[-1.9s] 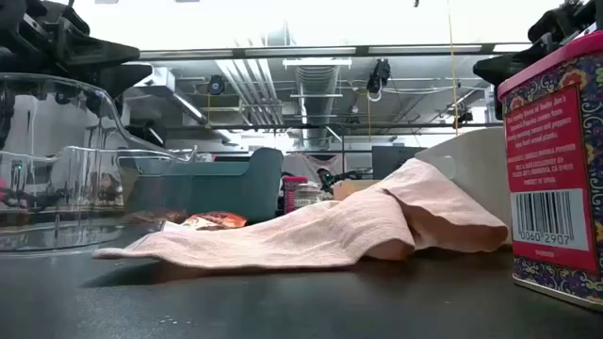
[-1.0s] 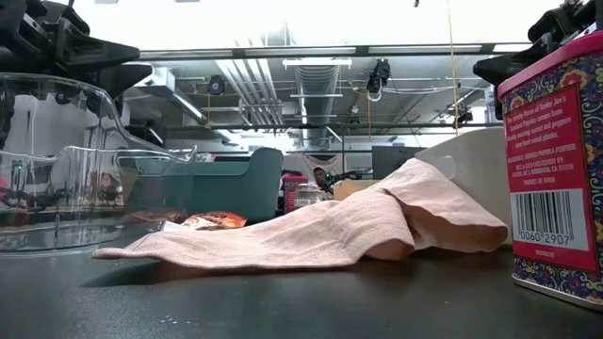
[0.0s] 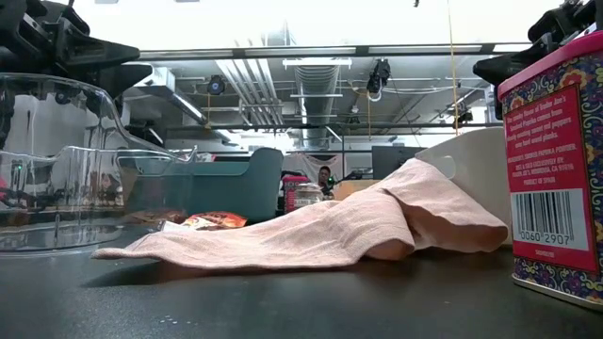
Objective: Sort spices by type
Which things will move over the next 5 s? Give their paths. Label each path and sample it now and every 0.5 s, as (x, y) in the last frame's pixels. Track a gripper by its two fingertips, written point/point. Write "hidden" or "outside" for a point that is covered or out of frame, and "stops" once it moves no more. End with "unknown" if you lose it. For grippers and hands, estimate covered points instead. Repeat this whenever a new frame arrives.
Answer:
left gripper: (139, 54)/(152, 69) (139, 54)/(152, 69) (139, 50)/(152, 68) (139, 37)/(141, 73) (139, 14)/(115, 87) (158, 8)/(125, 77) (179, 17)/(185, 36) outside outside outside outside
right gripper: (473, 68)/(478, 73) (473, 68)/(478, 73) (473, 68)/(478, 73) (472, 69)/(477, 73) (470, 71)/(476, 75) (465, 63)/(481, 74) (448, 62)/(490, 106) (434, 71)/(480, 109) (421, 79)/(470, 111) (407, 88)/(460, 113) (409, 87)/(460, 113)

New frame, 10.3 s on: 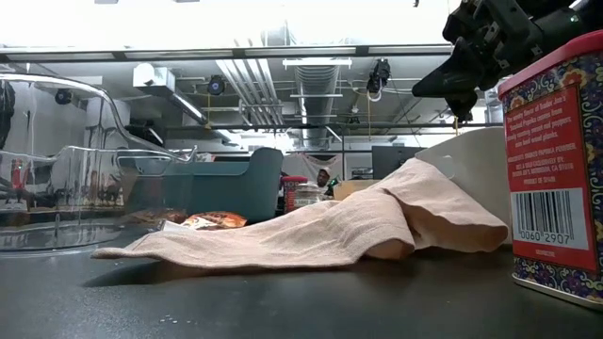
green oregano spice jar: hidden hidden (123, 4) (137, 32) (108, 95) (100, 140) (102, 153) (96, 163) (89, 173) (86, 177) (83, 178)
left gripper: outside outside outside outside (97, 74)/(121, 74) (88, 118)/(115, 119) (90, 131)/(118, 131) (84, 144)/(112, 143) (77, 157)/(106, 154) stops

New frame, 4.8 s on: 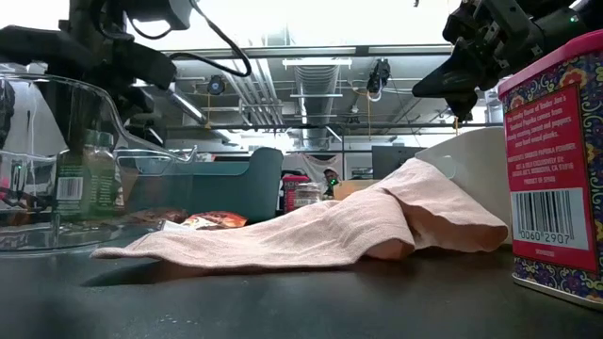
left gripper: (76, 159)/(106, 155) (69, 158)/(98, 155) (78, 159)/(110, 153) (69, 154)/(114, 151) (92, 110)/(129, 122) (130, 117)/(142, 119) (118, 130)/(125, 129) (104, 135)/(112, 134) stops

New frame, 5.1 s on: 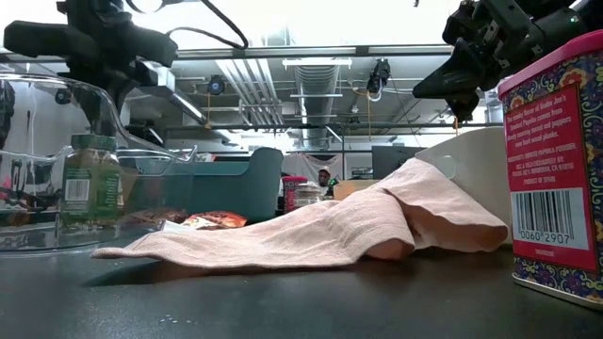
green oregano spice jar: (91, 181) (89, 183) (89, 183) (89, 183) (62, 179) (55, 180) (56, 180) (64, 180) stops
left gripper: (100, 138)/(107, 137) (106, 136)/(114, 135) (117, 135)/(124, 134) (113, 141)/(121, 140) (99, 145)/(108, 144) (82, 116)/(90, 115) (6, 116)/(15, 115) (32, 127)/(44, 128) (68, 120)/(77, 120) (85, 124)/(94, 124) (91, 136)/(100, 136)

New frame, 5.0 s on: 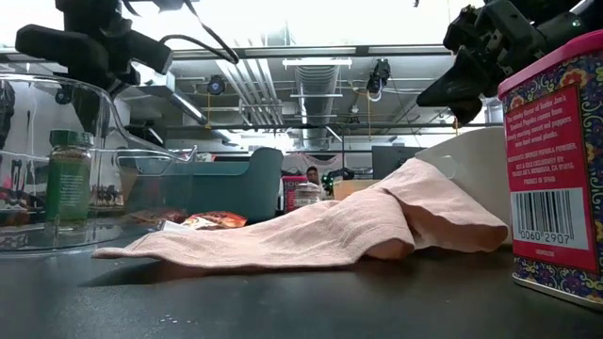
green oregano spice jar: (69, 180) (64, 179) (57, 179) (61, 179) (68, 180) (77, 181) (77, 181) (75, 181) (63, 179) (62, 179) (68, 179)
left gripper: (91, 136)/(100, 136) (95, 136)/(104, 136) (74, 103)/(83, 102) (20, 121)/(28, 120) (54, 117)/(63, 118) (89, 103)/(98, 102) (110, 130)/(118, 129) (107, 139)/(116, 138) (92, 140)/(101, 139) (54, 125)/(63, 125) (35, 136)/(44, 137)

